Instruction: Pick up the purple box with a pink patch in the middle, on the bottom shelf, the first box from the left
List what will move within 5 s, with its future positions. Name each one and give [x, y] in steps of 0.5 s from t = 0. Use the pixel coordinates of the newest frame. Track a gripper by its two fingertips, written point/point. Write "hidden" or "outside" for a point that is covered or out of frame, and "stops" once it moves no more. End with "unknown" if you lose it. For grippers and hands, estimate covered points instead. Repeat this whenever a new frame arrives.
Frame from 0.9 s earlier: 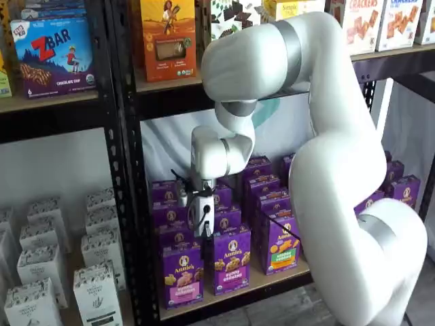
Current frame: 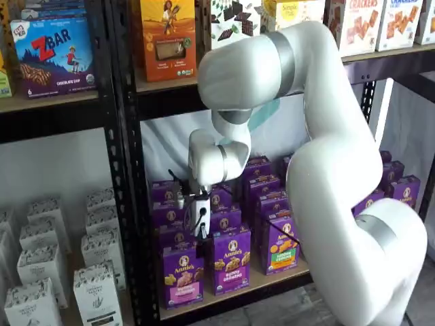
white gripper with black fingers: [200, 258]/[197, 244] [198, 263]/[195, 249] [196, 268]/[193, 254] [194, 273]/[191, 258] [194, 274]/[191, 259] [194, 273]/[190, 260] [194, 273]/[191, 262] [194, 272]/[192, 265] stops

